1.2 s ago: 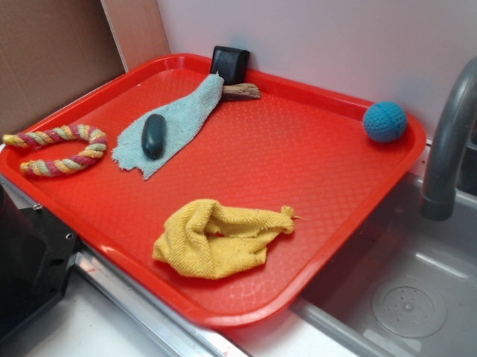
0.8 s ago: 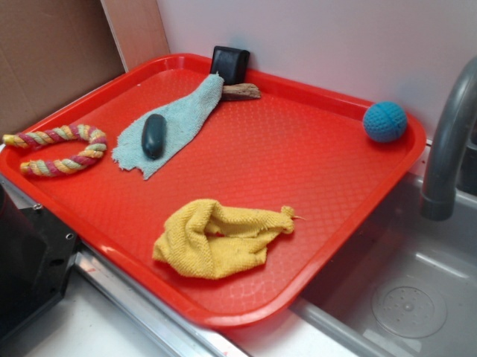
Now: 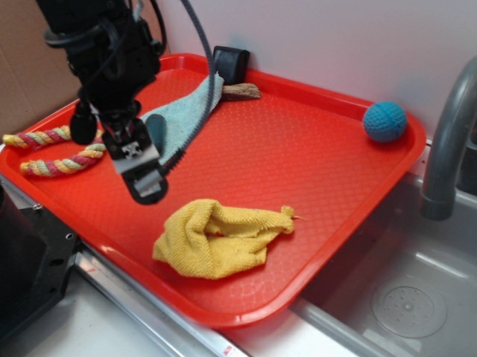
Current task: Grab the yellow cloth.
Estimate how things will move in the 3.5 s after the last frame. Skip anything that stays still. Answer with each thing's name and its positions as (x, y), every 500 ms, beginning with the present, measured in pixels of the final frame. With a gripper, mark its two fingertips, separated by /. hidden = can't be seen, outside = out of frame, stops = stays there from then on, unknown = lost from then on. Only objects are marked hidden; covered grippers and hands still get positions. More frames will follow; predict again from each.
yellow cloth: (218, 239) (218, 239) (222, 239) (224, 237) (161, 140) (86, 37) (56, 13) (41, 7)
robot's right gripper: (128, 134)/(149, 168) (179, 180)/(188, 227) (215, 212)/(221, 264) (216, 225)/(221, 254) (179, 186)/(187, 201) (88, 43)/(102, 48) outside outside

